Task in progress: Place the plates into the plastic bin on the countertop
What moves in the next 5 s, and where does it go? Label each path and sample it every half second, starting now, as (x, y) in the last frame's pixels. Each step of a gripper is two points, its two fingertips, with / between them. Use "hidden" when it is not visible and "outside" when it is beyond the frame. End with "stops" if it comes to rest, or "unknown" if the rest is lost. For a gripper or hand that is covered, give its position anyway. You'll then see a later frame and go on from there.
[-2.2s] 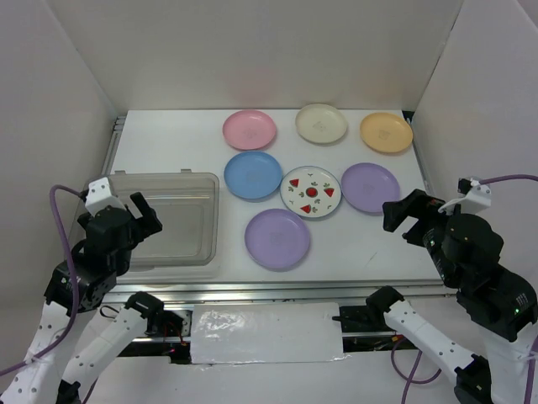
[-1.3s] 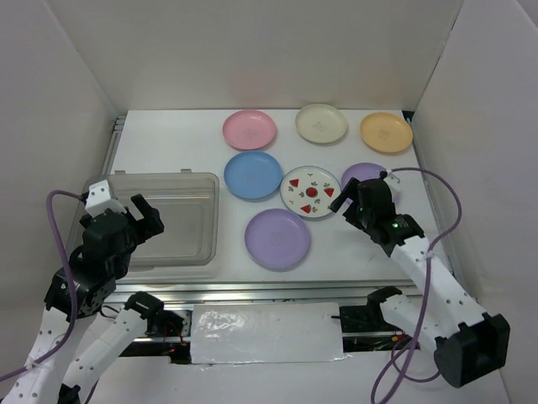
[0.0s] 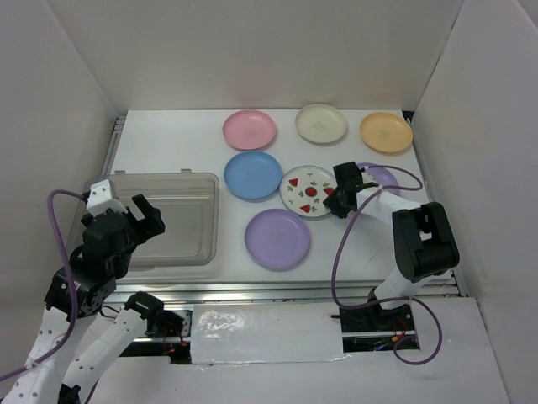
watermelon pattern plate: (310, 191) (315, 192) (321, 191) (301, 194) (277, 203) (263, 201) (197, 196) (166, 208) (170, 218) (168, 220) (165, 221)
robot's left gripper: (126, 221)/(157, 210) (120, 223)/(152, 210) (137, 215)/(169, 208) (211, 193)/(235, 190) (229, 191)/(249, 188) (240, 187)/(240, 187) (169, 194)/(169, 194) (141, 232)/(141, 232) (139, 237)/(152, 214) (122, 206)/(143, 182) (151, 201)/(177, 190)
robot's right gripper: (327, 206)/(333, 211) (327, 209)/(327, 209) (349, 201)/(349, 201) (333, 196)/(333, 196) (313, 204)/(313, 204) (307, 203)/(308, 203) (306, 185)/(326, 195) (307, 199)/(327, 207) (303, 213)/(325, 222) (298, 237)/(322, 246) (307, 245)/(307, 245)

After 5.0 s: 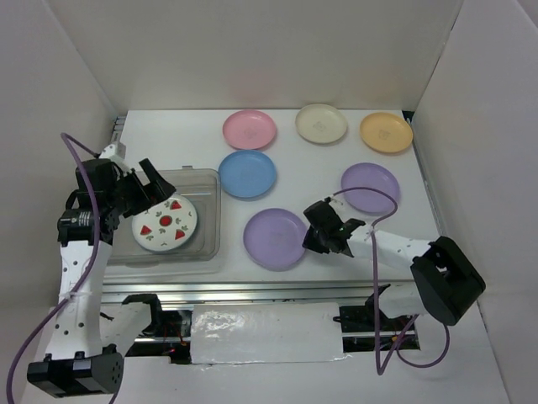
purple plate: (276, 239) (246, 207) (192, 197) (173, 212) (166, 219) stops
blue plate: (247, 174) (247, 174) (247, 174) (247, 174) (247, 174) (247, 174) (249, 176) (252, 176) (221, 188) (169, 209) (165, 218)
robot's left gripper: (148, 200)/(174, 188) (161, 207)/(188, 198) (136, 210)/(163, 195) (139, 216)/(167, 202) (133, 217)/(162, 203) (145, 209)/(174, 201) (148, 214)/(177, 208) (138, 214)/(168, 206) (121, 221)/(151, 209) stops
robot's right gripper: (305, 245)/(305, 245) (287, 212)/(287, 212) (218, 196)/(218, 196) (196, 202)/(200, 202) (182, 201)/(210, 203) (268, 158)/(292, 170) (267, 180)/(277, 183) (290, 194)/(290, 194) (236, 186)/(236, 186) (201, 206)/(201, 206) (177, 201)/(200, 203)

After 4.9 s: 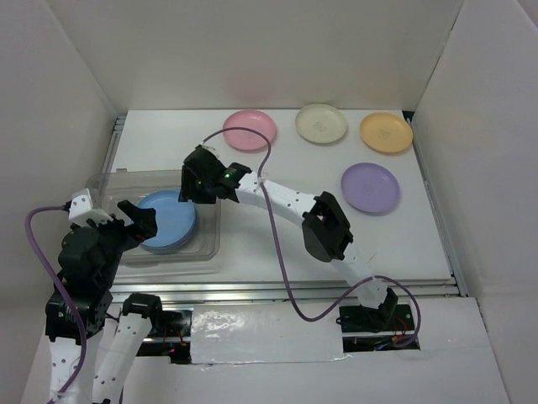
purple plate: (371, 188) (371, 188) (371, 188) (371, 188) (360, 183) (258, 176) (166, 187) (162, 202) (163, 217) stops
robot's left gripper: (123, 220)/(152, 208) (125, 218)/(154, 208) (138, 215)/(167, 205) (140, 215)/(169, 206) (140, 215)/(169, 206) (135, 216)/(164, 206) (128, 218)/(157, 209) (128, 218)/(157, 209) (128, 218)/(157, 209) (171, 169)/(196, 161) (209, 134)/(230, 127)
robot's right gripper: (179, 200)/(196, 202) (260, 149)/(287, 159) (392, 196)/(406, 220) (379, 202)/(390, 219) (377, 203)/(377, 203) (275, 179)/(275, 179) (201, 189)/(201, 189) (188, 200)/(198, 202) (192, 188)/(220, 193) (303, 200)/(327, 209) (305, 232)/(324, 234)

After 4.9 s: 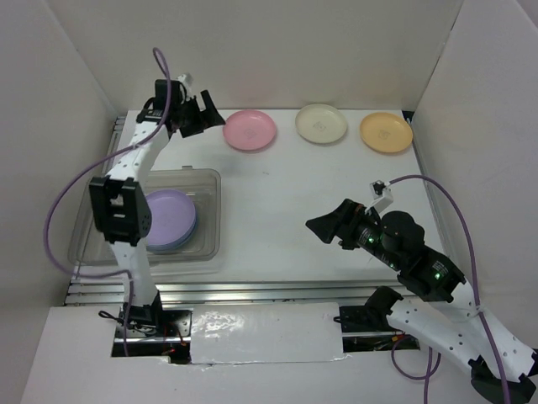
pink plate: (250, 130) (250, 130) (252, 130) (265, 139) (205, 131) (160, 189) (161, 213) stops
robot's left gripper: (203, 130)/(224, 122) (216, 144)/(236, 138) (227, 144)/(236, 141) (235, 142)/(235, 142) (181, 126)/(181, 126) (128, 208)/(128, 208) (117, 224)/(138, 201) (135, 213)/(160, 196) (222, 187)/(250, 183) (276, 141)/(296, 132) (282, 148)/(299, 138)
robot's right gripper: (307, 221)/(327, 225) (303, 237)/(321, 239) (300, 239)/(318, 240) (301, 239)/(319, 239) (299, 241)/(315, 242) (302, 241)/(318, 242) (300, 241)/(317, 242) (306, 225)/(326, 233) (348, 205)/(367, 225) (348, 206)/(363, 224) (344, 203)/(361, 219)

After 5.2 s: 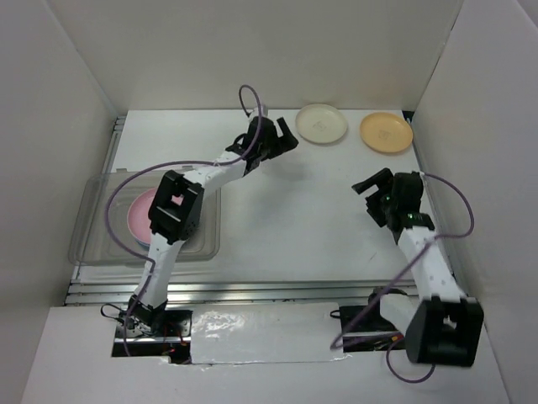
cream plate: (321, 124) (321, 124) (321, 123) (302, 123) (235, 145) (171, 189) (162, 211) stops
robot's left gripper: (274, 149)/(295, 140) (235, 133)/(261, 128) (178, 172)/(207, 166) (154, 190)/(181, 181) (117, 205)/(145, 188) (96, 212)/(123, 191) (98, 212)/(125, 191) (108, 206)/(135, 188) (120, 201)/(148, 187) stops
robot's right gripper: (354, 187)/(368, 208) (338, 137)/(351, 157) (333, 133)/(341, 145) (328, 147)/(328, 147) (254, 129)/(254, 129) (198, 199)/(198, 199) (178, 197)/(204, 199) (354, 109)/(371, 131) (380, 137)/(389, 159) (383, 133)/(388, 156) (386, 141)/(389, 163)

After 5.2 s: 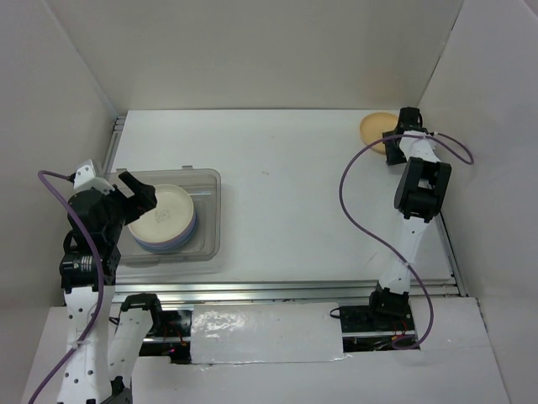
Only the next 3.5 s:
orange plate: (384, 132) (378, 132) (303, 93) (196, 159) (164, 200) (160, 211) stops
robot's left gripper: (125, 200)/(152, 187) (124, 201)/(151, 187) (110, 202)/(137, 186) (102, 206)/(129, 187) (100, 207)/(127, 187) (101, 206)/(127, 187) (104, 200)/(134, 184) (97, 237)/(132, 224)
robot's right gripper: (386, 145)/(389, 162) (385, 155)/(385, 155) (331, 119)/(331, 119) (214, 160)/(214, 160) (193, 204)/(193, 204) (184, 199)/(211, 201) (284, 189)/(319, 189) (383, 210)/(407, 212)

